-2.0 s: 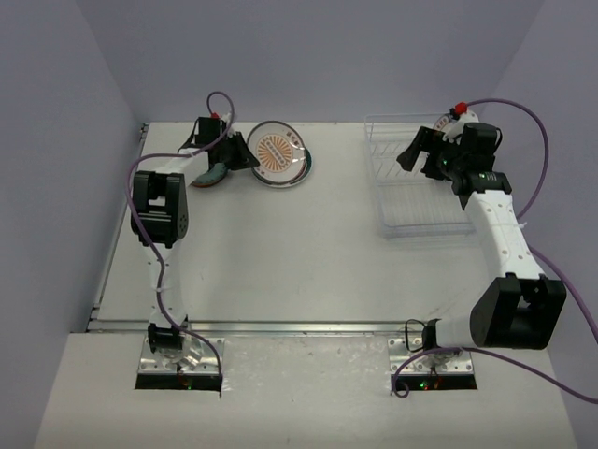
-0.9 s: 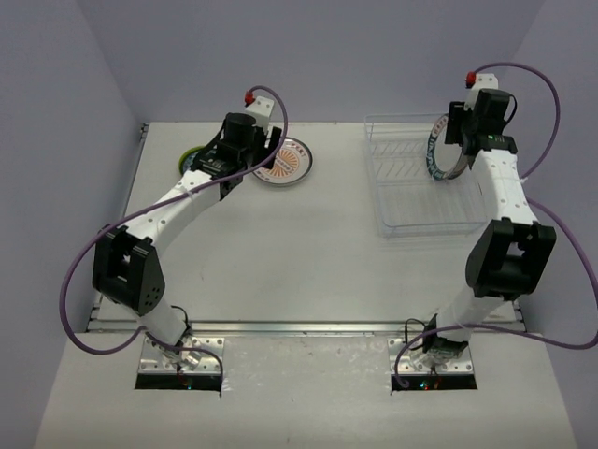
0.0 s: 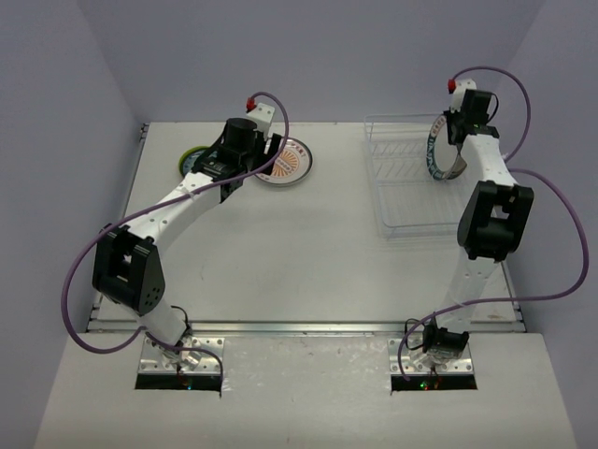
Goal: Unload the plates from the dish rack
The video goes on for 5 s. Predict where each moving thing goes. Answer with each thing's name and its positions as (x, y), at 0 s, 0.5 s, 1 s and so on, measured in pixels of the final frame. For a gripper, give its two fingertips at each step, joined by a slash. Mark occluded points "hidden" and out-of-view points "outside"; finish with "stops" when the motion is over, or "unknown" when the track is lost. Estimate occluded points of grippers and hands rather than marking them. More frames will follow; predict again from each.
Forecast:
white plate with lettered green rim: (448, 147) (451, 92) (349, 131) (322, 164) (321, 172) (298, 163) (278, 154) (282, 159) stops
robot's left gripper: (242, 146)/(267, 157) (240, 143)/(271, 154) (267, 133)/(284, 142) (281, 150)/(287, 154) (289, 165)/(289, 165) (269, 155)/(269, 155) (251, 154)/(259, 152) (236, 138)/(256, 143) (248, 152)/(268, 162) (254, 159)/(272, 170) (255, 165)/(273, 175)
robot's right gripper: (457, 134)/(458, 134) (475, 94)/(475, 93) (374, 112)/(374, 111) (339, 148)/(339, 148) (337, 155)/(338, 154) (362, 143)/(387, 141) (406, 141)/(436, 143) (425, 141)/(459, 139) (463, 131)/(496, 132) (462, 133)/(480, 133) (465, 135)/(465, 135)

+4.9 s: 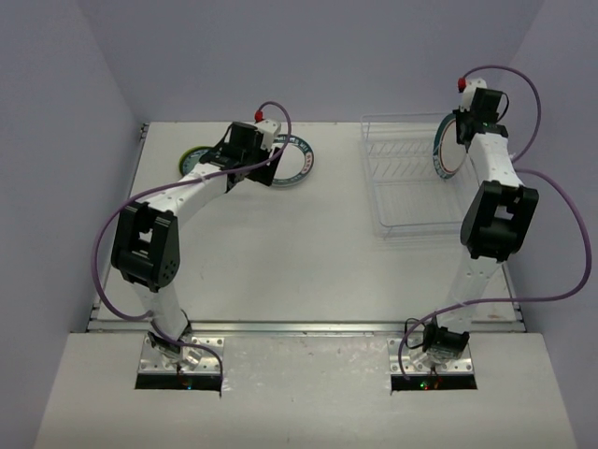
white plate with green and red rings: (452, 145) (448, 136) (443, 109) (374, 156) (345, 189) (338, 205) (338, 209) (315, 183) (283, 148) (277, 147) (280, 152)
robot's left gripper: (255, 165)/(273, 175) (250, 163)/(272, 175) (256, 150)/(278, 162) (280, 151)/(295, 167) (302, 181)/(310, 196) (309, 186)/(313, 193) (315, 194)/(315, 194) (298, 181)/(298, 181) (254, 156)/(255, 156) (256, 147)/(257, 147) (260, 154)/(262, 154)
robot's right gripper: (466, 135)/(466, 135) (463, 122)/(463, 122) (463, 98)/(463, 98) (397, 133)/(397, 133) (355, 169)/(355, 169) (353, 185)/(353, 185) (351, 185)/(351, 185) (347, 184)/(366, 164) (353, 178)/(379, 161) stops

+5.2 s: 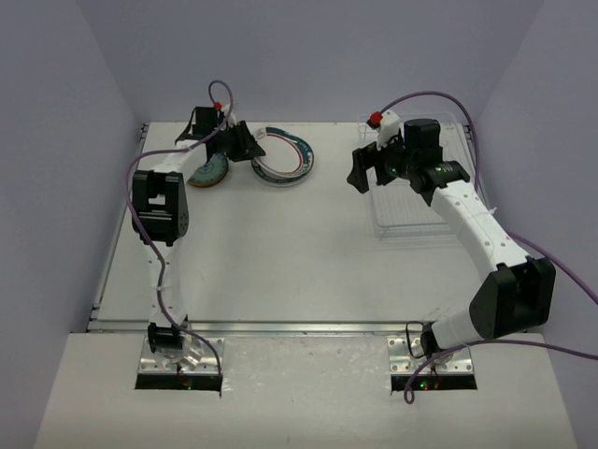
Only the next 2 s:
white plate with green and red rings: (281, 153) (285, 155) (294, 155) (287, 157) (282, 158)
robot's left gripper: (262, 155)/(266, 154) (259, 159)/(273, 159) (261, 157)/(283, 163) (220, 136)/(251, 140) (202, 172)/(234, 181)
robot's right gripper: (348, 179)/(374, 165) (348, 181)/(374, 167) (354, 183)/(380, 167) (356, 191)/(382, 176) (370, 217)/(399, 206)

